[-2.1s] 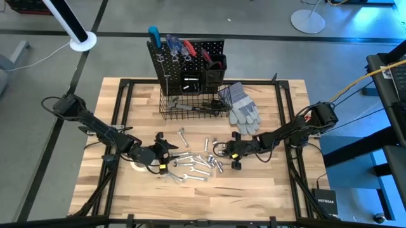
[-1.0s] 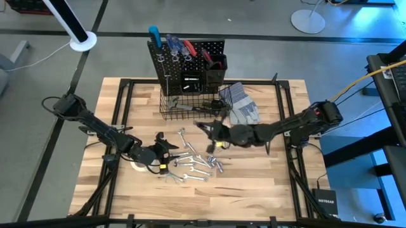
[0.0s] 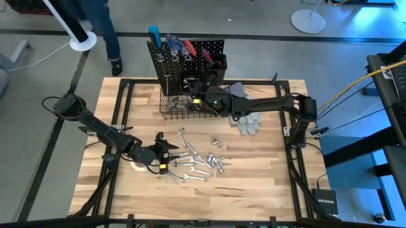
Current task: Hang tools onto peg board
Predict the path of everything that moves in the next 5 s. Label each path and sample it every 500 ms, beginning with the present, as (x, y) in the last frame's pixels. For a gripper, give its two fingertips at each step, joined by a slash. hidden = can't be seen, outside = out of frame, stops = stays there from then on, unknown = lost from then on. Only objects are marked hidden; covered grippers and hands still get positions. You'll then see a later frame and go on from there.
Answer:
tiny chrome socket: (222, 158) (224, 161) (226, 165) (229, 169) (231, 174) hidden hidden hidden hidden hidden (190, 118)
robot's right gripper: (188, 83)/(190, 81) (190, 82)/(193, 79) (186, 92)/(191, 86) (206, 135)/(208, 126) (219, 150)/(220, 142) (230, 176)/(229, 169) (240, 187)/(238, 179) (239, 185)/(239, 181) (235, 176)/(234, 173) (219, 169)/(219, 166) (193, 134)/(194, 131)

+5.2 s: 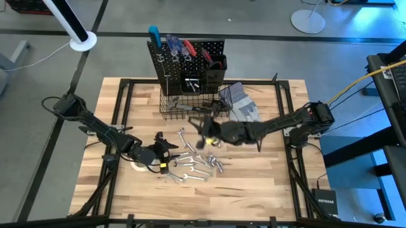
tiny chrome socket: (190, 118) (192, 92) (194, 88) (196, 85) stops
robot's right gripper: (188, 120)/(190, 117) (193, 90)/(195, 88) (194, 87)/(198, 83) (205, 119)/(207, 111) (227, 156)/(227, 148) (221, 148)/(223, 139) (220, 147)/(221, 137) (218, 147)/(220, 138) (218, 149)/(219, 140) (219, 147)/(219, 143) (218, 141)/(219, 136)

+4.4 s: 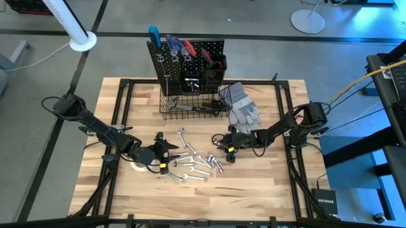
short chrome socket: (219, 144) (216, 142) (204, 133) (195, 110) (188, 82) (192, 80) stops
robot's right gripper: (219, 147)/(219, 143) (219, 142)/(219, 137) (205, 135)/(207, 130) (184, 106)/(187, 101) (185, 84)/(188, 80) (185, 89)/(192, 81) (203, 135)/(205, 124) (213, 143)/(215, 134) (213, 141)/(215, 132) (212, 141)/(214, 132) (215, 139)/(217, 132)

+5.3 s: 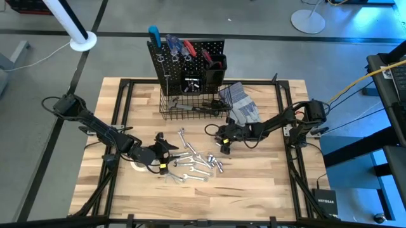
small chrome socket: (215, 139) (215, 138) (207, 136) (195, 113) (190, 88) (189, 86) (187, 88) stops
stubby chrome socket: (218, 144) (216, 147) (214, 152) stops
robot's right gripper: (215, 138)/(216, 134) (215, 137)/(215, 135) (207, 135)/(207, 133) (190, 112)/(191, 109) (189, 87)/(191, 84) (191, 86)/(195, 80) (202, 116)/(205, 107) (218, 152)/(219, 144) (221, 163)/(222, 155) stops

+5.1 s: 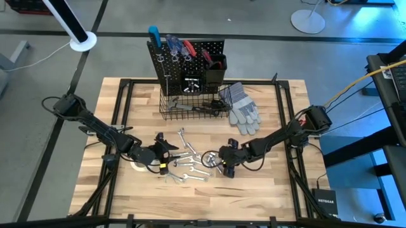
medium chrome socket: (220, 164) (220, 164) (220, 164) hidden (193, 120) (191, 92) (192, 88) stops
robot's right gripper: (221, 163)/(222, 157) (224, 161)/(224, 157) (223, 160)/(223, 155) (210, 153)/(210, 148) (189, 120)/(191, 115) (189, 91)/(192, 86) (189, 90)/(193, 82) (199, 135)/(200, 126) (213, 156)/(214, 148) stops

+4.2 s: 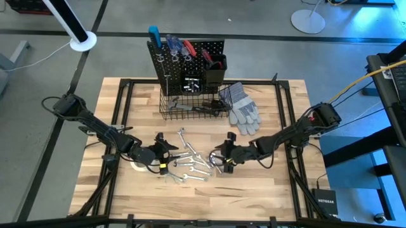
stubby chrome socket: (213, 154) (213, 154) (213, 154) (213, 154) (213, 151) (213, 148) (209, 142) (193, 122) (187, 93) (188, 86) (190, 86)
robot's right gripper: (214, 156)/(215, 148) (213, 152)/(214, 145) (213, 155)/(214, 147) (214, 155)/(215, 147) (214, 157)/(215, 149) (214, 154)/(214, 151) (212, 144)/(212, 141) (192, 121)/(194, 118) (186, 90)/(188, 87) (189, 86)/(193, 80) (197, 128)/(199, 118)

